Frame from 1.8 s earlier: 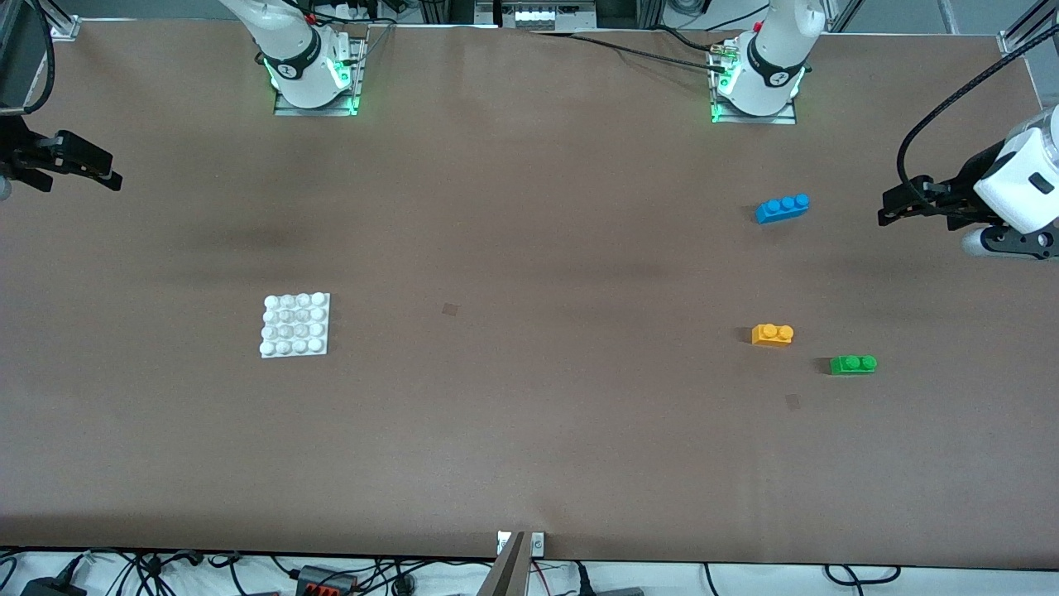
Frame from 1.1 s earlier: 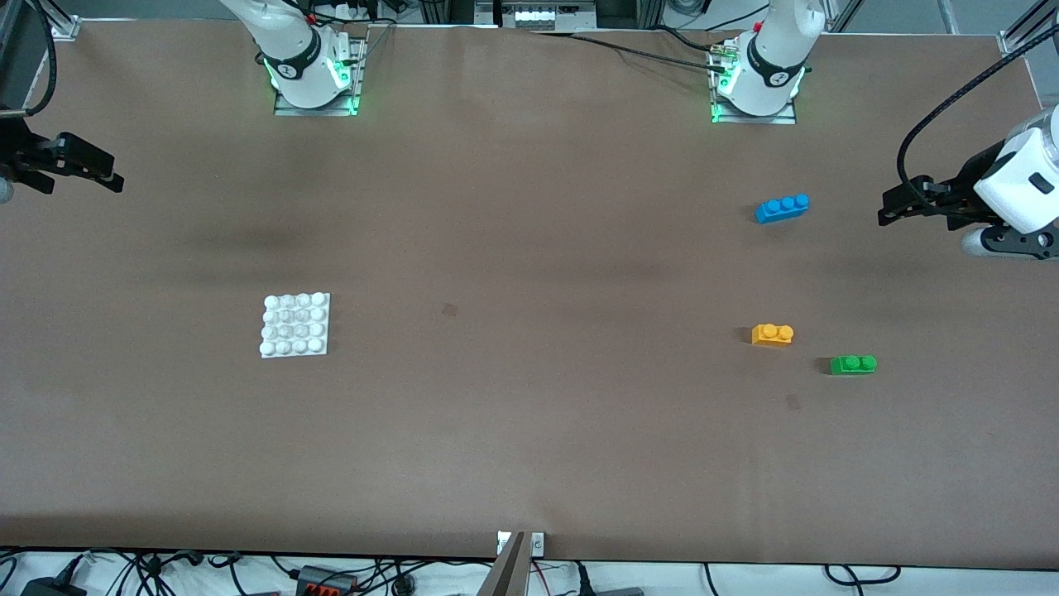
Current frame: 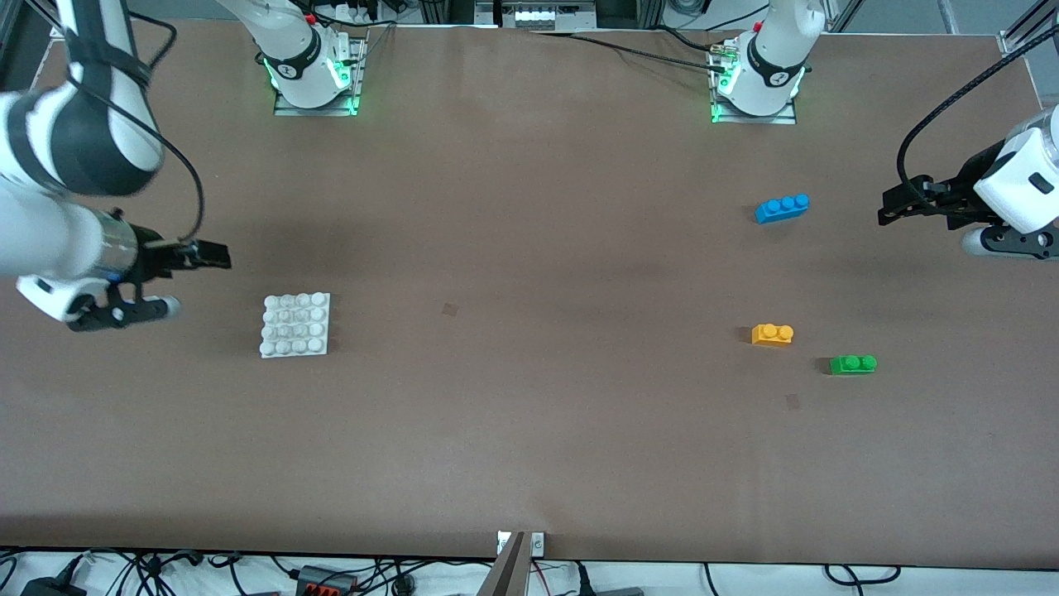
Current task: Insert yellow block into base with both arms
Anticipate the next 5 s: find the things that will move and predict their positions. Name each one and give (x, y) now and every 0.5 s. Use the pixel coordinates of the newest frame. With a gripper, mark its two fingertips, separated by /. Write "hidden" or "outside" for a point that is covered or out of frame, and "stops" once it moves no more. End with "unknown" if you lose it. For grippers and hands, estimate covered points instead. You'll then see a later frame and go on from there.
white studded base plate: (296, 324) (296, 324) (296, 324) (296, 324) (296, 324) (296, 324) (302, 324) (312, 323) (348, 319) (419, 311) (491, 303)
robot's left gripper: (881, 219)/(944, 224) (881, 219)/(944, 224) (881, 219)/(944, 224) (881, 219)/(945, 224) (881, 219)/(945, 224) (874, 211)/(935, 216) (851, 235)/(908, 240) (783, 288)/(833, 295) (756, 308)/(802, 315) (752, 320)/(797, 330) (759, 328)/(803, 340)
robot's right gripper: (173, 273)/(227, 264) (219, 317)/(267, 311) (251, 324)/(293, 321) (270, 334)/(306, 332) (274, 336)/(308, 333) (276, 336)/(303, 334) (276, 336)/(302, 334) (289, 335)/(317, 332) (330, 328)/(355, 327) (399, 317)/(423, 318) (474, 311)/(498, 311)

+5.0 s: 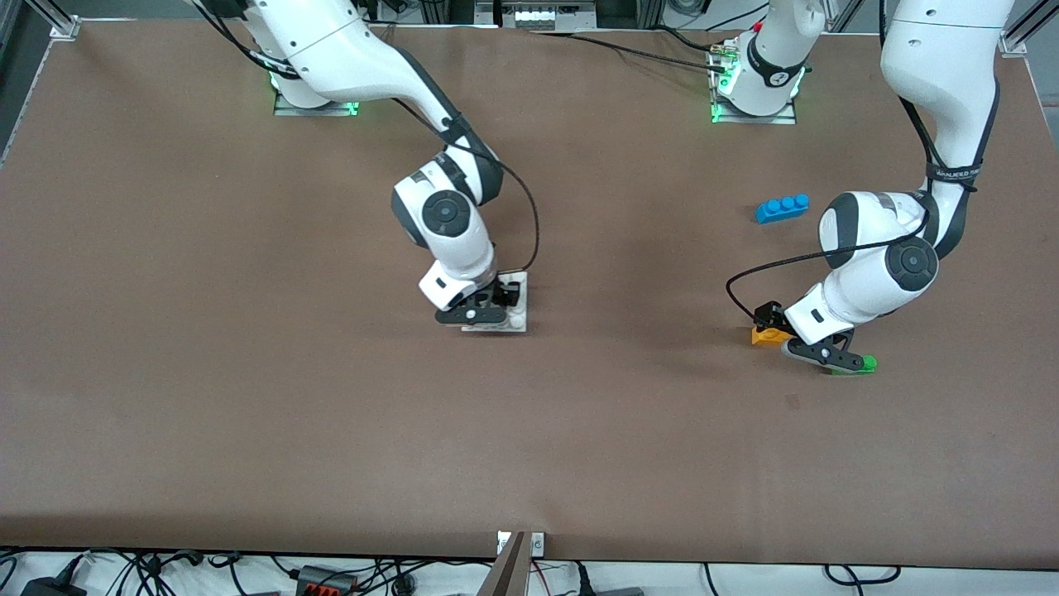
white studded base plate: (495, 303) (502, 302) (509, 301) (515, 300) (515, 300) (546, 287) (569, 277) stops
robot's left gripper: (759, 328)/(803, 340) (756, 331)/(800, 343) (759, 332)/(802, 343) (758, 332)/(800, 342) (753, 332)/(796, 341) (755, 333)/(792, 341) (756, 333)/(790, 340) (756, 332)/(789, 340) (757, 331)/(788, 338) (758, 327)/(789, 334) (753, 319)/(784, 326)
robot's right gripper: (477, 311)/(502, 310) (493, 309)/(517, 308) (493, 309)/(517, 308) (496, 309)/(519, 308) (497, 309)/(521, 308) (546, 289)/(568, 290) (557, 283)/(580, 283) (558, 287)/(581, 284) (557, 287)/(579, 283) (546, 285)/(570, 281) (492, 278)/(528, 276)

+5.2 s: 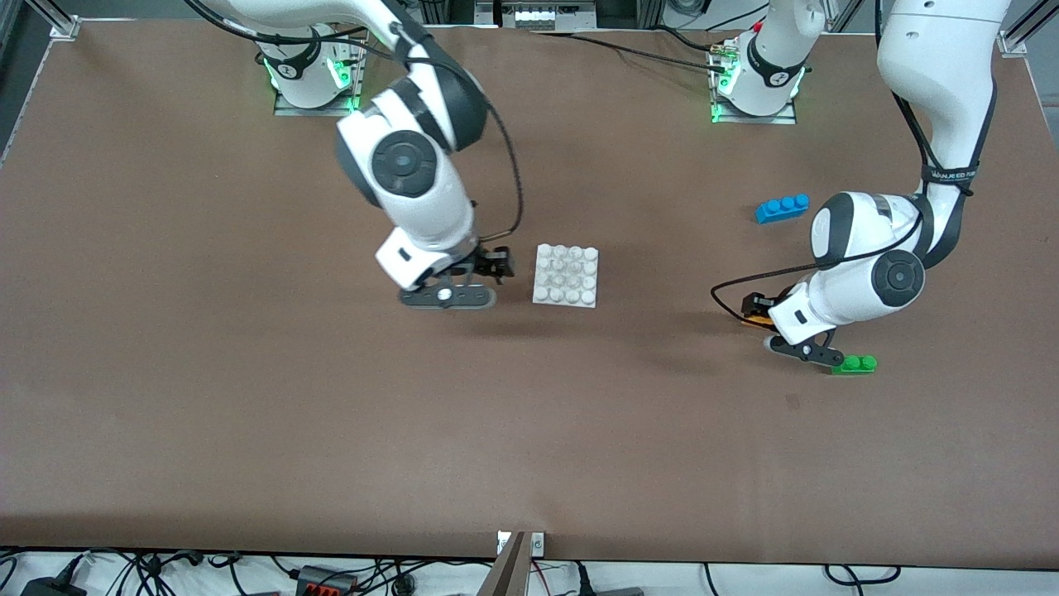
yellow block: (763, 316) (697, 300) hidden hidden hidden hidden hidden hidden hidden hidden hidden
robot's left gripper: (747, 313)/(778, 321) (679, 296)/(711, 304) (591, 275)/(623, 278) (550, 272)/(581, 275) (552, 273)/(582, 274) (552, 271)/(583, 273) (553, 264)/(584, 266) stops
robot's right gripper: (449, 279)/(497, 279) (288, 253)/(348, 254) (97, 222)/(161, 218) (84, 197)/(147, 193) (43, 186)/(108, 186) (60, 188)/(126, 186) (54, 188)/(122, 186) (54, 188)/(122, 186) (56, 188)/(123, 186) (66, 189)/(133, 185) (67, 189)/(135, 185)

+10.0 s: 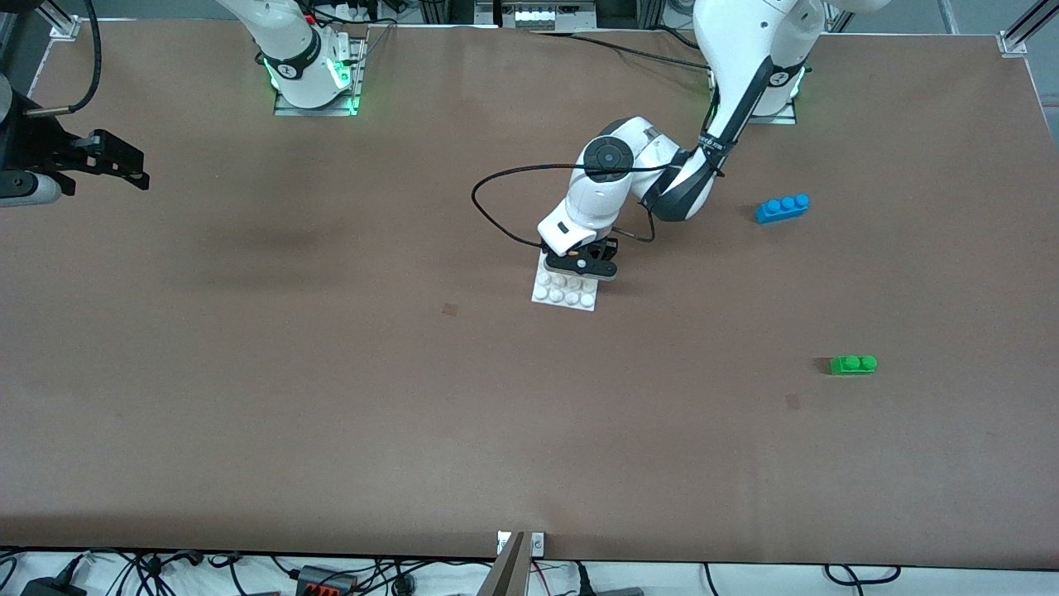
robot's left gripper: (557, 259)/(587, 264) (558, 259)/(587, 263) (558, 259)/(587, 263) (569, 257)/(599, 260) (566, 257)/(596, 261) (563, 258)/(592, 265) (562, 260)/(590, 267) (561, 260)/(589, 267) (557, 259)/(592, 267) (576, 262)/(621, 267) (683, 277)/(733, 268)

